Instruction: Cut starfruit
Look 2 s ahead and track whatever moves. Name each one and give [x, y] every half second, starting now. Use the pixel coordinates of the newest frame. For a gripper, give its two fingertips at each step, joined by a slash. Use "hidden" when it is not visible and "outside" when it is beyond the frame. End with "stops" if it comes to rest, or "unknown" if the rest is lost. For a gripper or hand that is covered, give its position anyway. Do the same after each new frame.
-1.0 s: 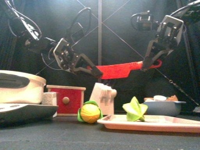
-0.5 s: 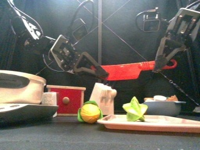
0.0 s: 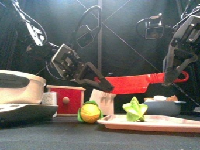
red plastic knife: [139, 83] [140, 89] [142, 97] [143, 101] [144, 104]
left gripper: [113, 90]/[111, 88] [114, 96]/[112, 94] [116, 105]/[114, 103] [117, 107]/[114, 105] [117, 110]/[115, 108]
right gripper: [167, 85]/[164, 83] [168, 91]/[166, 89] [172, 100]/[169, 97] [173, 104]/[170, 102] [174, 109]/[171, 106]

